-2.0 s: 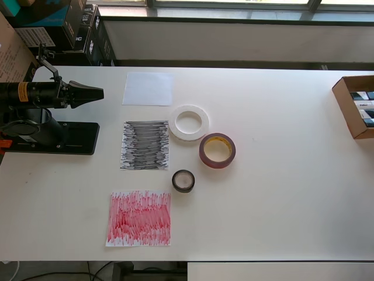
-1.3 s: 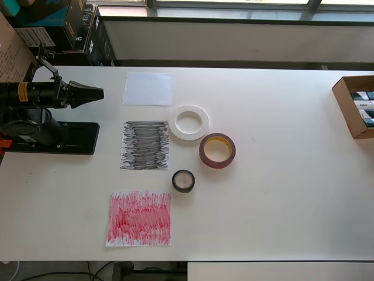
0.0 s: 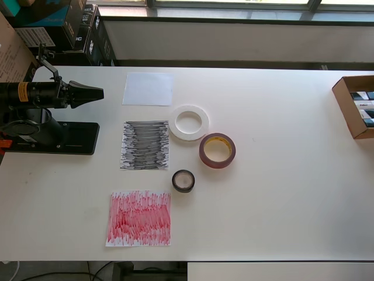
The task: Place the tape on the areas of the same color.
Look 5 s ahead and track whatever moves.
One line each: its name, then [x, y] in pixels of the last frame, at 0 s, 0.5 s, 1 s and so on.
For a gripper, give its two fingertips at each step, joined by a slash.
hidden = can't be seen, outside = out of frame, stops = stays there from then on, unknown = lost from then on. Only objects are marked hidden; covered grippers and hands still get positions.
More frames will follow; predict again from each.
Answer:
robot's right gripper: [103, 93]/[103, 93] [103, 93]/[103, 93] [103, 93]/[103, 93] [101, 90]/[101, 90] [104, 58]/[104, 58] [144, 19]/[144, 19] [179, 39]/[179, 39] [189, 74]/[189, 74] [160, 126]/[160, 126] [157, 130]/[157, 130] [172, 135]/[172, 135]

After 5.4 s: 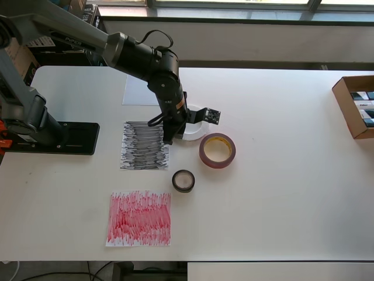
white tape roll: [189, 122] [189, 122] [189, 122] [189, 122] [189, 122] [189, 122] [189, 122] [189, 122] [189, 123] [190, 118] [191, 109]
robot's right gripper: [181, 128]/[180, 134] [181, 124]/[180, 132] [182, 124]/[181, 132] [189, 128]/[187, 136] [188, 126]/[187, 134] [188, 127]/[187, 136] [187, 133]/[186, 141] [188, 131]/[187, 139] [185, 132]/[184, 140] [187, 134]/[186, 139] [190, 126]/[189, 131]

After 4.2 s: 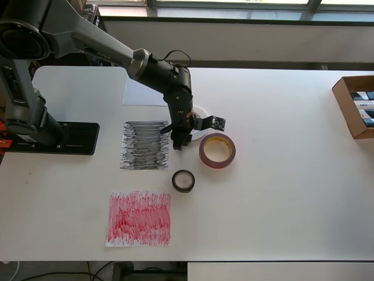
white tape roll: [189, 124] [190, 114] [191, 105] [169, 80] [146, 73] [149, 81] [150, 85] [148, 88] stops
robot's right gripper: [187, 133]/[186, 140] [187, 134]/[186, 139] [188, 113]/[189, 118] [172, 86]/[174, 90] [151, 81]/[153, 84] [156, 90]/[158, 94] [154, 91]/[156, 94] [152, 94]/[154, 97] [151, 95]/[153, 98] [153, 92]/[156, 99] [162, 85]/[165, 92]

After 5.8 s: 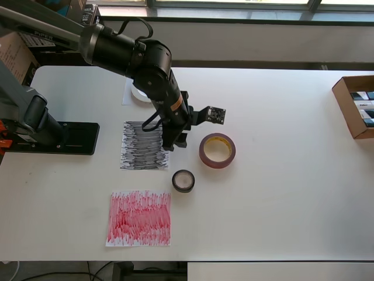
small black tape roll: [183, 181] [183, 181] [183, 181] [183, 181] [183, 181] [183, 181] [183, 181] [186, 167] [184, 147] [160, 139] [150, 141]
robot's right gripper: [186, 129]/[184, 140] [191, 161]/[187, 172] [193, 167]/[189, 178] [190, 170]/[187, 180] [190, 165]/[188, 175] [190, 166]/[188, 176] [189, 165]/[187, 173] [191, 167]/[191, 170] [186, 136]/[186, 138] [159, 126]/[160, 128] [149, 130]/[149, 132]

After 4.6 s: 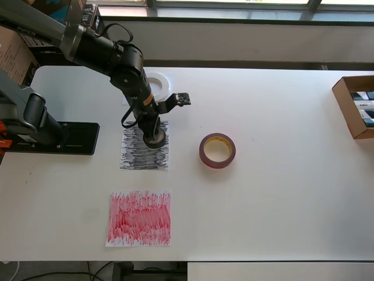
small black tape roll: [154, 138] [149, 141] [146, 142] [146, 141] [148, 144] stops
robot's right gripper: [154, 127]/[154, 129] [149, 130]/[149, 132] [144, 131]/[145, 133] [145, 130]/[146, 132] [146, 131]/[147, 136] [156, 124]/[158, 130] [179, 117]/[180, 123] [204, 129]/[202, 136] [217, 144]/[215, 151] [215, 151]/[212, 157] [214, 153]/[211, 161]

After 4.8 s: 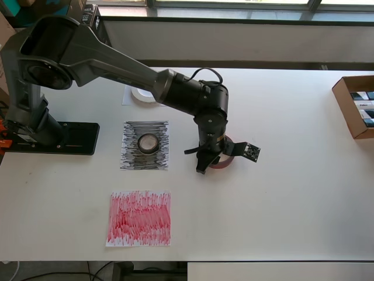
red tape roll: [217, 150] [217, 151] [217, 152] [216, 154] [220, 158] [185, 182] [141, 210] [133, 218] [135, 218] [138, 219] [142, 220]
robot's right gripper: [214, 154]/[212, 160] [213, 152]/[210, 162] [212, 161]/[209, 171] [210, 165]/[209, 168] [215, 166]/[214, 170] [179, 192]/[177, 196] [127, 227]/[124, 231] [124, 234]/[121, 238] [127, 233]/[125, 237] [130, 230]/[128, 234] [134, 234]/[132, 238]

